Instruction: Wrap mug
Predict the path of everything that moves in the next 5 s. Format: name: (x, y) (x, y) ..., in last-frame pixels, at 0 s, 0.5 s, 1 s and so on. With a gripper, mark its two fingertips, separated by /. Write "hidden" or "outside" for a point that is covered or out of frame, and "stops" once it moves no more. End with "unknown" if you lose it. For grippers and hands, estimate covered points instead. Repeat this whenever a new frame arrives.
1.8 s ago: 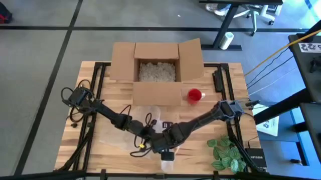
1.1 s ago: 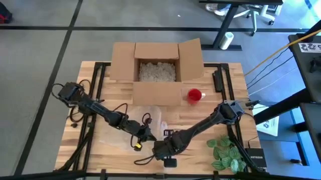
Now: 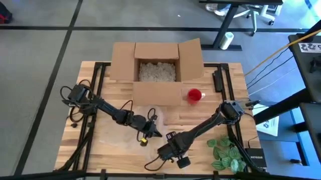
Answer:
left gripper: (162, 136)/(161, 137) (162, 136)/(161, 138) (163, 137)/(161, 139) (164, 140)/(162, 142) (165, 143)/(162, 145) (165, 147)/(163, 149) (166, 150)/(164, 153) (166, 152)/(164, 154) (167, 152)/(165, 154) (167, 152)/(165, 154) (166, 155)/(164, 158)

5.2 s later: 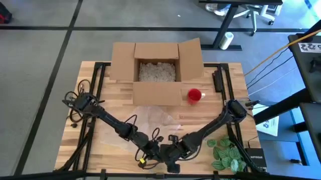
left gripper: (165, 158)/(163, 161) (166, 156)/(164, 159) (166, 154)/(164, 157) (166, 153)/(165, 155) (167, 152)/(165, 154) (167, 152)/(165, 154) (169, 147)/(167, 148) (170, 145)/(168, 146) (170, 146)/(169, 148) (167, 147)/(166, 148) (155, 142)/(154, 143)
right gripper: (166, 150)/(167, 156) (164, 148)/(165, 156) (169, 146)/(170, 153) (175, 143)/(176, 151) (184, 141)/(186, 148) (199, 143)/(200, 146) (194, 137)/(196, 140) (188, 144)/(190, 147) (181, 146)/(183, 150) (172, 137)/(175, 143) (167, 134)/(170, 142)

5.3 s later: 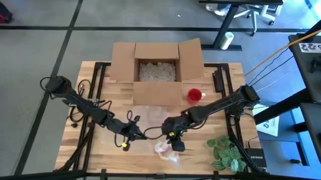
bubble-wrapped yellow mug: (166, 151) (166, 151) (166, 152) (166, 153) (165, 151) (163, 141) (161, 135) stops
left gripper: (147, 138)/(146, 139) (144, 138)/(143, 140) (141, 141)/(140, 142) (141, 141)/(140, 143) (140, 141)/(139, 143) (140, 142)/(139, 143) (139, 143)/(138, 145) stops
right gripper: (164, 134)/(167, 143) (159, 139)/(164, 147) (157, 143)/(163, 150) (158, 146)/(162, 150) (158, 144)/(161, 147) (156, 135)/(160, 138) (155, 129)/(159, 133) stops

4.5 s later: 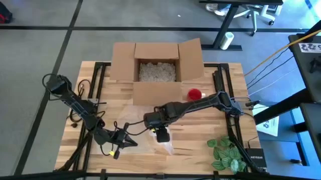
bubble-wrapped yellow mug: (161, 136) (161, 136) (161, 136) (161, 136) (157, 133) (142, 81) (155, 69) (159, 73) stops
left gripper: (138, 145)/(137, 146) (138, 145)/(137, 146) (138, 145)/(137, 146) (138, 145)/(137, 146) (138, 145)/(137, 146) (138, 143)/(137, 145) (143, 134)/(142, 136) stops
right gripper: (154, 128)/(159, 134) (155, 129)/(159, 134) (155, 129)/(158, 134) (154, 129)/(158, 133) (154, 123)/(157, 127) (150, 72)/(153, 76) (157, 62)/(160, 66) (158, 67)/(161, 71) (157, 68)/(162, 72) (156, 63)/(163, 68) (162, 55)/(169, 61)

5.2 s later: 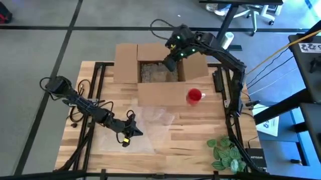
left gripper: (143, 134)/(142, 135) (143, 136)/(142, 137) (142, 138)/(141, 139) (140, 137)/(139, 139) (139, 127)/(138, 129) (138, 110)/(137, 112) (137, 110)/(136, 112) (137, 110)/(137, 112) (137, 111)/(137, 113) (137, 111)/(136, 113) (136, 113)/(135, 116)
right gripper: (166, 52)/(172, 58) (173, 92)/(177, 99) (180, 130)/(182, 138) (194, 126)/(197, 132) (205, 118)/(207, 122) (206, 109)/(208, 112) (202, 106)/(203, 109) (197, 102)/(199, 107) (194, 96)/(196, 102) (193, 95)/(195, 100) (194, 96)/(195, 99)

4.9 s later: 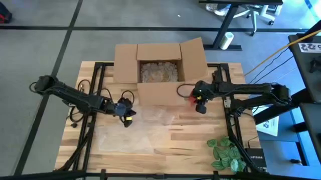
red mug: (196, 97) (194, 99) (194, 102) (193, 106) (193, 109) (192, 108) (190, 109) (179, 119) (168, 124) (166, 123) (174, 125)
clear bubble wrap sheet: (131, 129) (131, 129) (132, 129) (138, 127) (143, 125) (142, 126) (142, 126) (142, 126) (142, 126) (143, 126) (145, 127)
left gripper: (136, 112)/(136, 114) (134, 119)/(133, 123) (133, 124)/(132, 128) (138, 119)/(138, 123) (144, 114)/(143, 118) (148, 123)/(147, 126) (146, 123)/(145, 126) (145, 124)/(143, 127) (146, 124)/(145, 127) (144, 125)/(143, 128) (132, 135)/(130, 138)
right gripper: (194, 96)/(195, 99) (194, 97)/(195, 100) (194, 98)/(195, 102) (194, 102)/(196, 106) (195, 107)/(197, 110) (195, 105)/(196, 109) (193, 106)/(194, 109) (180, 115)/(182, 118) (168, 120)/(170, 124) (166, 120)/(168, 123) (173, 122)/(175, 125)

